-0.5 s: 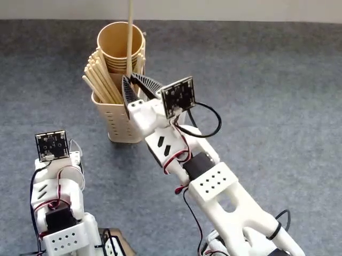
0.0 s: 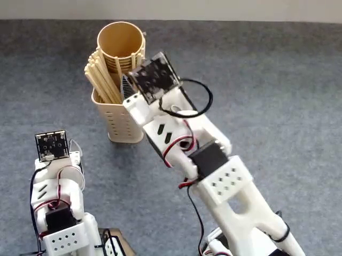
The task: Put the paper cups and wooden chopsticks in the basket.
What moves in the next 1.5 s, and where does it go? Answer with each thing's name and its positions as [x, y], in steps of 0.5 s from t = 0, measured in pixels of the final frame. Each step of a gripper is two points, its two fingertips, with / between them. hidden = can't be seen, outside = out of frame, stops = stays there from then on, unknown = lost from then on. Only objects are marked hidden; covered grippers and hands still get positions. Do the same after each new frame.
left gripper: [62, 160]/[67, 160] [71, 159]/[76, 159] [91, 163]/[96, 164] [93, 180]/[98, 181]
right gripper: [124, 75]/[136, 71] [194, 114]/[201, 111] [219, 156]/[225, 155] [237, 181]/[242, 181]

